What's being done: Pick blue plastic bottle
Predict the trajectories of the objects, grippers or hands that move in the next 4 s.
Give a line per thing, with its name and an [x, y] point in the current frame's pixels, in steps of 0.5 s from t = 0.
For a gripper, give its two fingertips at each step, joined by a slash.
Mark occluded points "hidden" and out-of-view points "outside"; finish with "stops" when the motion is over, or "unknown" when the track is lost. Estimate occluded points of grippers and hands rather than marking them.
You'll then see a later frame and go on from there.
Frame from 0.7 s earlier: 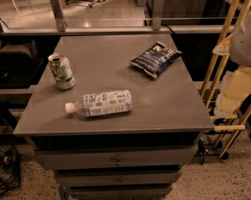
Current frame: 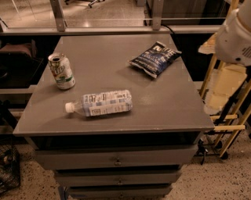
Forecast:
plastic bottle with blue and white label: [101, 104] [101, 104] [101, 104] [101, 104] [101, 104] [100, 104] [98, 103] [98, 96] [98, 83]
robot gripper: [209, 112]/[200, 51] [184, 113]/[170, 55] [159, 113]/[141, 60] [139, 115]/[119, 65] [129, 121]/[110, 73] [122, 120]/[106, 80] [114, 112]/[107, 90] [114, 105]/[107, 83] [116, 93]/[109, 71]

